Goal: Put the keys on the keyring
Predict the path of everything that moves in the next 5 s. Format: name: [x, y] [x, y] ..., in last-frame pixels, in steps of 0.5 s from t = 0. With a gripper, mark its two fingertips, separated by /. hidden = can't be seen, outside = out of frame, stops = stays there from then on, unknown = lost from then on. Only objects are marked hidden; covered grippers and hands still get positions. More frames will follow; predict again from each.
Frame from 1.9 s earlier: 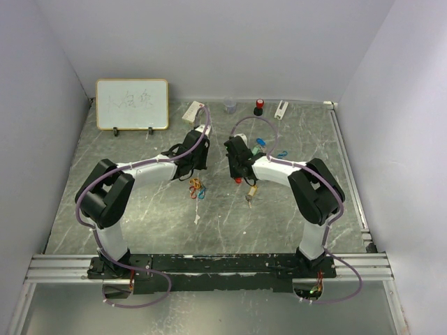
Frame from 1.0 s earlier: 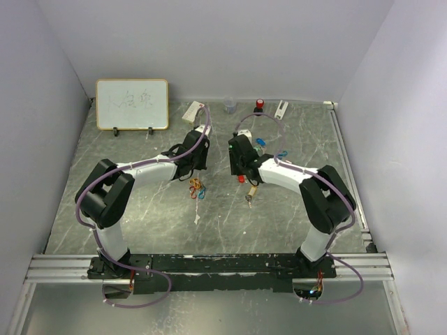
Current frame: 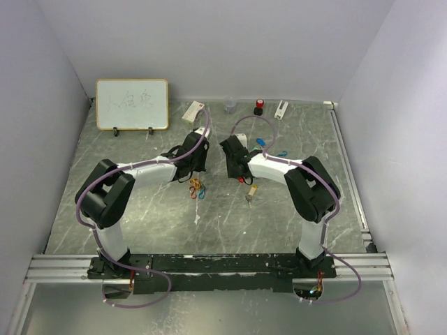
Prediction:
key with red tag: [240, 179] [238, 177] hidden [240, 176] hidden hidden hidden hidden [224, 167] stops
robot's left gripper: [203, 163]/[203, 163] [203, 163]/[203, 163] [203, 163]/[203, 163] [203, 163]/[203, 163] [202, 164]/[202, 164] [202, 164]/[202, 164] [201, 162]/[201, 162] [187, 155]/[187, 155] stops
robot's right gripper: [233, 174]/[240, 173] [234, 171]/[238, 170] [232, 168]/[236, 168] [231, 165]/[238, 164] [231, 174]/[244, 173] [227, 176]/[240, 176] [223, 175]/[236, 174] [211, 168]/[223, 167] [215, 160]/[227, 159] [220, 157]/[232, 157] [222, 160]/[234, 160]

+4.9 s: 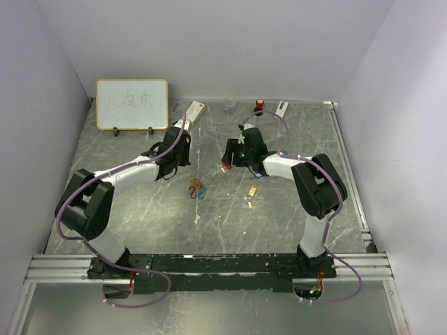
key with red tag: [226, 166] [226, 166] [222, 166] [221, 167] [219, 167] [219, 167] [219, 165] hidden [215, 161] stops
robot's right gripper: [223, 160]/[235, 160] [220, 164]/[231, 164] [207, 171]/[218, 171] [211, 170]/[222, 169] [226, 164]/[237, 164] [218, 172]/[228, 171] [209, 170]/[219, 169] [204, 164]/[214, 163] [205, 160]/[215, 158] [224, 151]/[233, 151] [224, 159]/[232, 159]

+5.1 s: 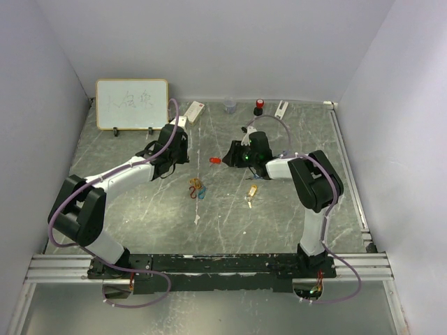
key with red tag: [214, 161] [214, 161] [214, 161] [215, 160] [215, 159] [219, 162] [228, 160] [231, 156] [229, 160] [224, 163] [222, 165]
black carabiner keyring: hidden hidden hidden hidden hidden hidden hidden [197, 155] [204, 157] [210, 160] [214, 161]
robot's left gripper: [185, 153]/[185, 153] [185, 153]/[185, 153] [185, 153]/[185, 153] [185, 153]/[185, 153] [185, 153]/[185, 153] [185, 154]/[185, 154] [189, 154]/[189, 154] [194, 152]/[194, 152] [207, 156]/[207, 156] [211, 158]/[211, 158] [215, 158]/[215, 158]
robot's right gripper: [223, 160]/[231, 160] [221, 157]/[227, 157] [219, 157]/[224, 157] [219, 157]/[221, 157] [220, 158]/[220, 158] [224, 158]/[224, 158] [229, 153]/[230, 153] [232, 149]/[232, 149] [228, 154]/[229, 154] [223, 158]/[223, 158] [221, 160]/[221, 160]

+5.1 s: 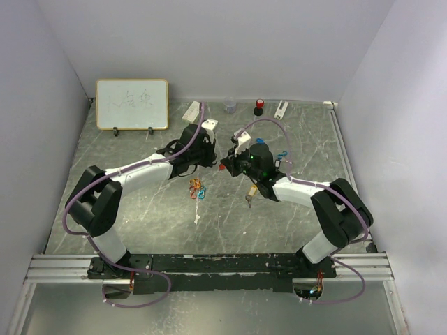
key with red tag: [222, 165] [221, 165] [220, 165] [219, 165] [218, 165] [218, 166] [219, 167] [217, 166] [213, 165] [211, 162] [212, 161]
black carabiner keyring: [214, 161] [215, 161] [215, 161] [216, 160] [216, 160] [217, 158] [217, 158] [216, 157] [215, 156] [216, 153] [216, 151]

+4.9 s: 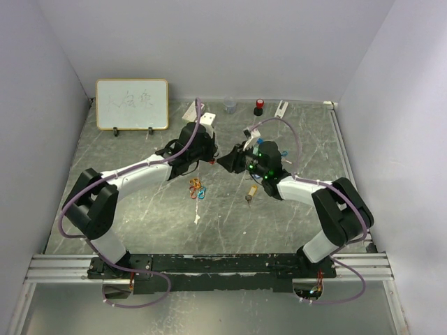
key with red tag: [212, 161] [213, 161] [215, 160] [215, 159] [213, 159] [214, 159] [217, 158] [218, 158] [226, 155] [257, 149] [280, 159]
black carabiner keyring: [216, 151] [215, 150] [215, 149] [216, 148] [215, 147] [216, 147] [218, 147] [219, 146] [227, 143] [262, 137] [288, 148]
robot's left gripper: [217, 150]/[217, 150] [216, 151]/[216, 151] [218, 149]/[218, 149] [217, 149]/[217, 149] [217, 149]/[217, 149] [218, 148]/[218, 148] [213, 146]/[221, 148] [205, 145]/[220, 148] [200, 144]/[216, 147] [199, 147]/[214, 149] [200, 148]/[214, 150]
robot's right gripper: [217, 160]/[221, 158] [216, 157]/[218, 156] [218, 154]/[221, 154] [217, 154]/[219, 154] [216, 153]/[218, 153] [217, 152]/[218, 152] [217, 152]/[218, 152] [219, 151]/[219, 151] [225, 149]/[226, 148] [263, 142]/[264, 142] [292, 152]/[293, 152]

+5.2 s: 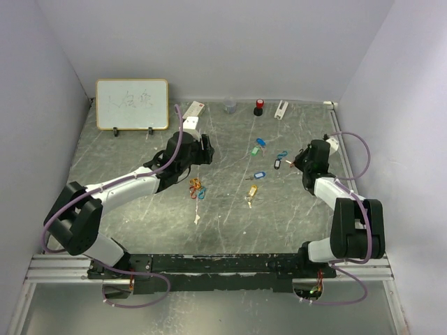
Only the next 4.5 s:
black carabiner keyring: [301, 154] [300, 158] [293, 164] hidden hidden [291, 163] hidden hidden hidden hidden
key with blue tag: [261, 142] [261, 142] [261, 142] [261, 142] [261, 142] [261, 142] hidden [246, 156] stops
key with green tag: [256, 150] [256, 150] [256, 150] [256, 150] [256, 150] [256, 150] [255, 152] [250, 157] stops
robot's right gripper: [298, 157]/[298, 157] [296, 161]/[297, 162] [298, 163]/[302, 166] [282, 153]/[289, 157] [264, 143]/[272, 146] [261, 139]/[269, 142] [256, 142]/[264, 145] [229, 148]/[237, 149] [231, 136]/[241, 138] [244, 148]/[256, 152]

